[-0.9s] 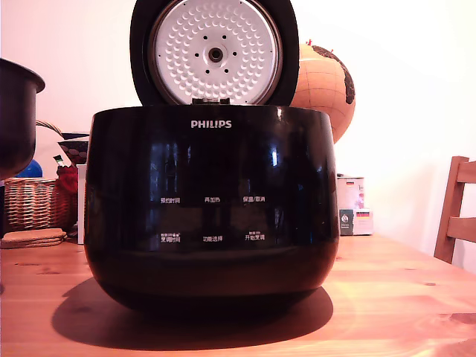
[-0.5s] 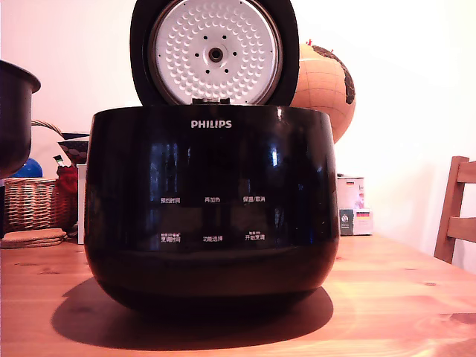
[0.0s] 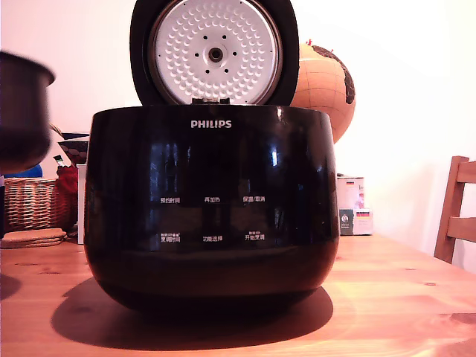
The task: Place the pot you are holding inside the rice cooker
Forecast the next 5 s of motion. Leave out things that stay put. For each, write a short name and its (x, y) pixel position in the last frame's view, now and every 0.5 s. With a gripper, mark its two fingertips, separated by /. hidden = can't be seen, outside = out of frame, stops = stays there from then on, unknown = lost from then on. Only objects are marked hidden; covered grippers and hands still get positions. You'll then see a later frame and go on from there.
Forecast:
black inner pot: (0, 110) (23, 45) (92, 45) (142, 59) (192, 74) (212, 83) (212, 83) (208, 92) (203, 108) (201, 116) (200, 117)
black robot gripper: outside outside outside outside (214, 46)/(217, 37) (216, 52)/(218, 43) (221, 54)/(221, 44) (218, 69)/(216, 58) (208, 91)/(208, 79) (201, 97)/(205, 85) (205, 97)/(208, 84)

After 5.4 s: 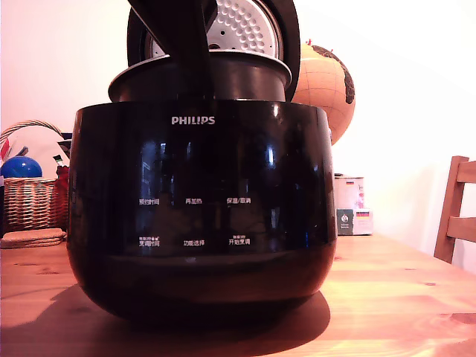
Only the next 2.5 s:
black inner pot: (200, 118) (203, 151) (203, 159) stops
black robot gripper: (207, 97)/(210, 84) (214, 93)/(217, 69) (209, 48)/(211, 23) outside outside outside

